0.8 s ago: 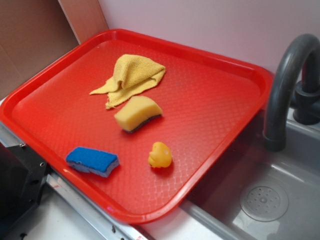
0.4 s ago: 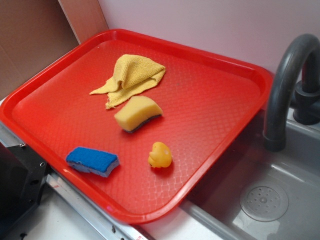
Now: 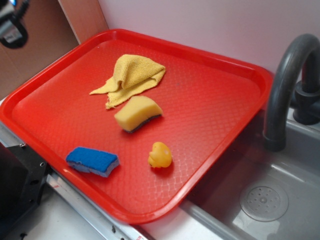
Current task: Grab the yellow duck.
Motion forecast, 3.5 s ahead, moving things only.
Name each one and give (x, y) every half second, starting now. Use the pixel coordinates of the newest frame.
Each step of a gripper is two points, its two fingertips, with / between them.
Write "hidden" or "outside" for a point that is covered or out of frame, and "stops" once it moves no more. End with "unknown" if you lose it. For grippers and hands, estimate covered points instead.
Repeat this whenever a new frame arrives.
yellow rubber duck: (161, 155) (161, 155) (161, 155) (162, 155) (164, 154) (158, 142) (124, 83) (91, 24)
robot's right gripper: (6, 17)/(15, 42) (94, 44)/(79, 81) (136, 88)/(113, 121) (156, 128)/(130, 160) (169, 150)/(142, 182) (178, 159)/(157, 185) (172, 151)/(157, 171) (117, 48)/(116, 63)

